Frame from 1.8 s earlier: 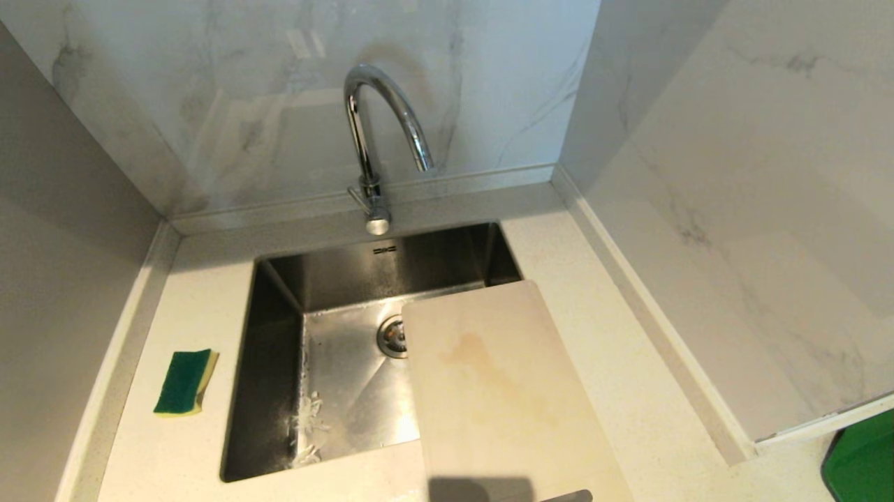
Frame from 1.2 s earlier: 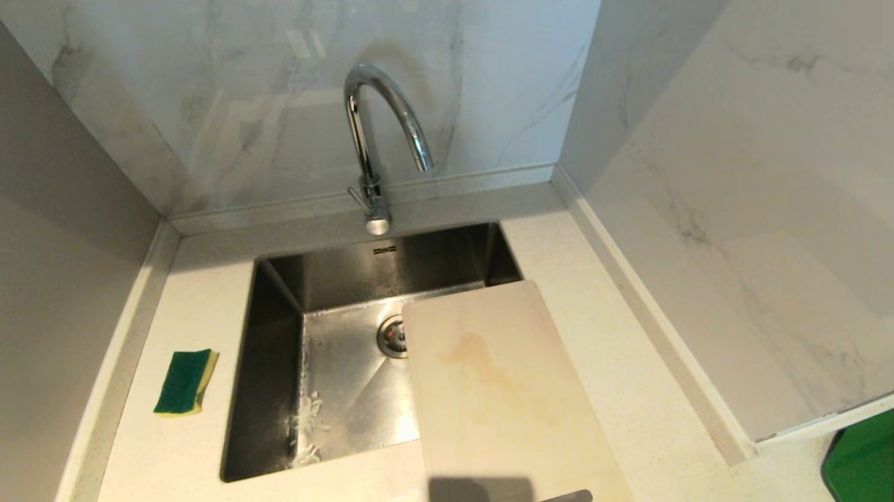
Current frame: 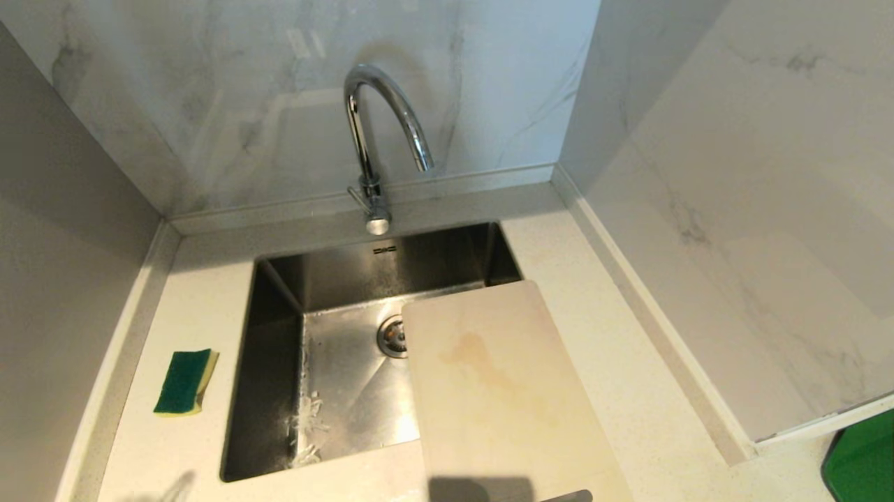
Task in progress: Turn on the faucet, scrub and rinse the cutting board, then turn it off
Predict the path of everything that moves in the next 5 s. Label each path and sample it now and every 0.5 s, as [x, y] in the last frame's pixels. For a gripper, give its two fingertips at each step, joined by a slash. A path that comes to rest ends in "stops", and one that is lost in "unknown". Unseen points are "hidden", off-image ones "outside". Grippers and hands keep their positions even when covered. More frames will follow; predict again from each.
robot's left gripper: outside [11, 252]/[12, 252] [194, 190]/[195, 190] [268, 186]/[269, 186] [289, 168]/[289, 168] [324, 185]/[325, 185] [339, 191]/[340, 191] [341, 184]/[342, 184] [344, 190]/[345, 190] [352, 198]/[352, 198] [352, 203]/[353, 203]

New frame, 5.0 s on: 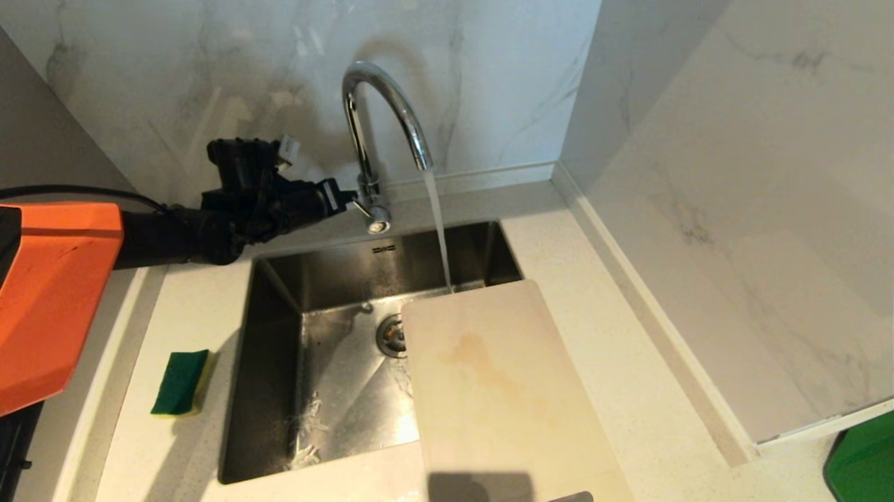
robot's left gripper: [352, 203]/[353, 203] [316, 188]/[317, 188] [190, 239]/[191, 239] [55, 344]/[56, 343] [98, 378]/[117, 375] [120, 392]/[168, 382] [130, 386]/[186, 374] [149, 394]/[205, 381] [161, 397]/[217, 385] [176, 397]/[204, 392] [183, 393]/[184, 393]

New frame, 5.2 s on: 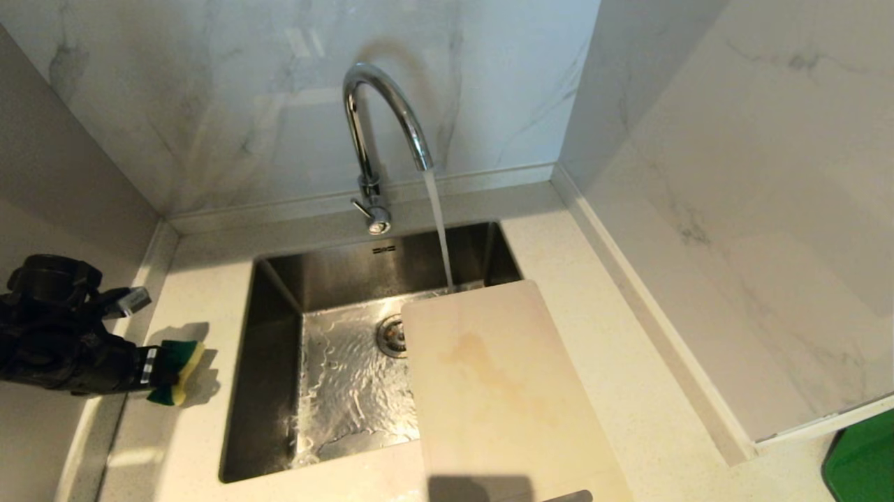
chrome faucet handle: [373, 219] [373, 219] [373, 219] [373, 219] [373, 219] [373, 219] [373, 219] [373, 219] [373, 219] [373, 217] [381, 191]
green and yellow sponge: [175, 372] [133, 355] [52, 354] hidden hidden hidden hidden hidden hidden hidden hidden
beige cutting board: [504, 411] [504, 411] [504, 411] [504, 411] [504, 411] [504, 411] [504, 411] [504, 411] [504, 411] [504, 409] [503, 368]
robot's left gripper: [176, 385]/[177, 385] [138, 368]/[139, 368] [61, 371]/[62, 372] outside outside outside outside outside outside stops

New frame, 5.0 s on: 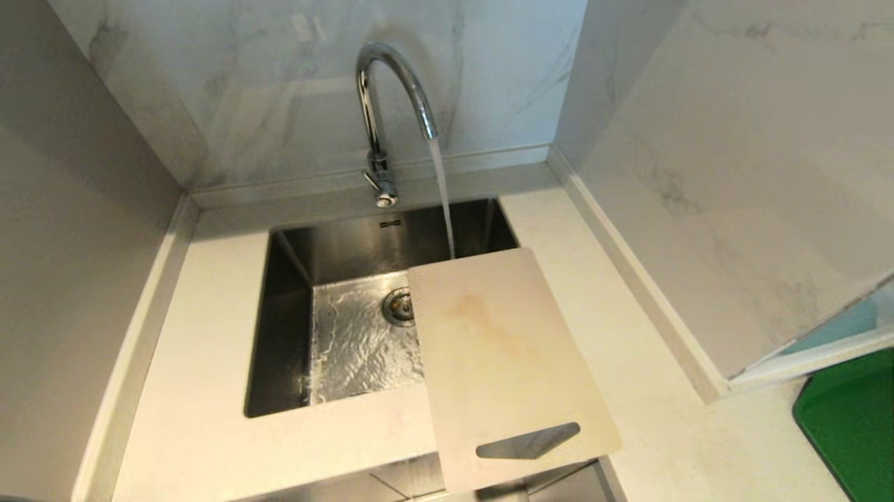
chrome faucet handle: [381, 191] [387, 170] stops
beige cutting board: [503, 368] [500, 324] stops
robot's right gripper: outside outside outside [826, 469]/[829, 470] [659, 417]/[661, 419] [604, 393]/[628, 417] [569, 382]/[614, 427] [550, 390]/[603, 441] [542, 397]/[597, 450] [536, 403]/[594, 456] [534, 404]/[591, 456]

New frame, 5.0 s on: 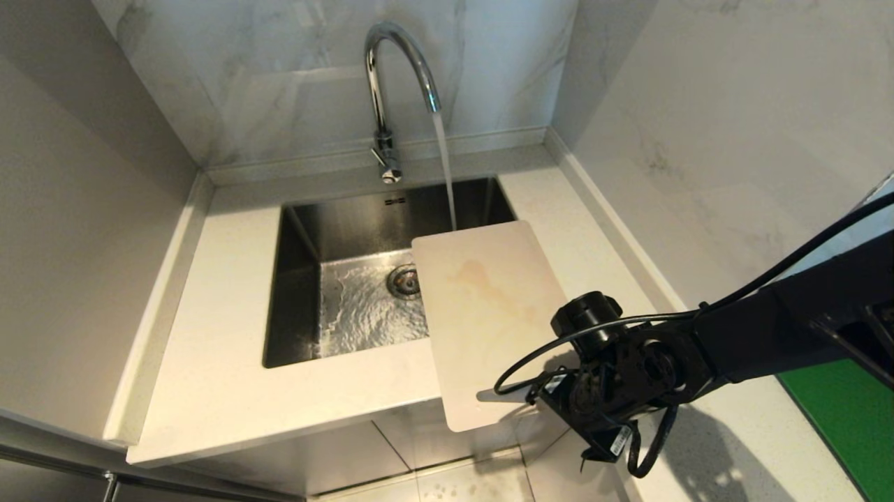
beige cutting board: [500, 325] [496, 334] [492, 344] [484, 356] [485, 357] [499, 356] [521, 341] [567, 321] [644, 321] [682, 345] [707, 353]
robot's right gripper: [534, 404]/[591, 456] [534, 413]/[591, 464] [544, 420]/[578, 451] [555, 423]/[565, 433] [570, 394]/[580, 403] [592, 373]/[602, 382] [617, 343]/[625, 352] [644, 302]/[648, 308] [734, 292]/[737, 298] [792, 286]/[794, 293] [828, 284]/[829, 292]

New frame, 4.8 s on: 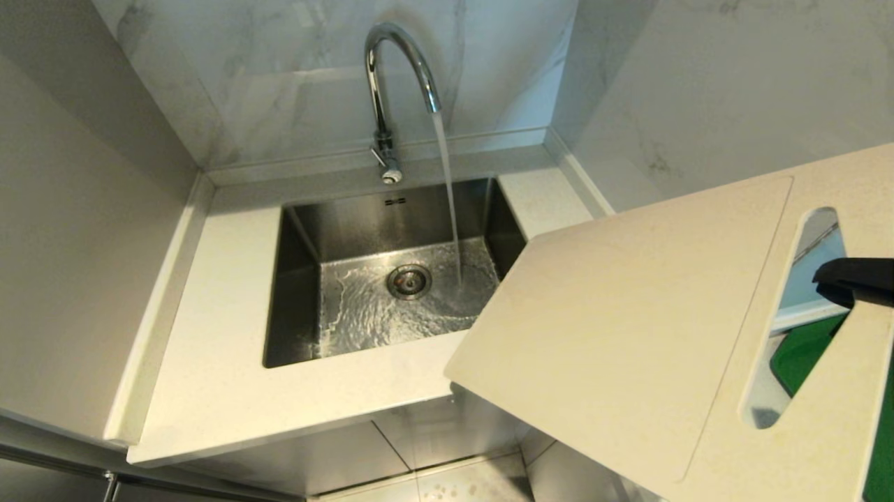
chrome faucet handle: [387, 169] [387, 170] [384, 183] [377, 206] [373, 219] stops
beige cutting board: [703, 349] [713, 359] [718, 365] [719, 364] [692, 345] [618, 300] [544, 256] [506, 247] [494, 248] [505, 246] [592, 282]
robot's right gripper: [817, 277]/[818, 284] [831, 285]/[832, 292] [831, 281]/[832, 288] [831, 283]/[832, 290] [831, 280]/[832, 288] [729, 228]/[731, 235] [606, 182]/[610, 186] [555, 188]/[558, 192] [544, 199]/[547, 203] [556, 184]/[559, 188] [653, 188]/[655, 194]

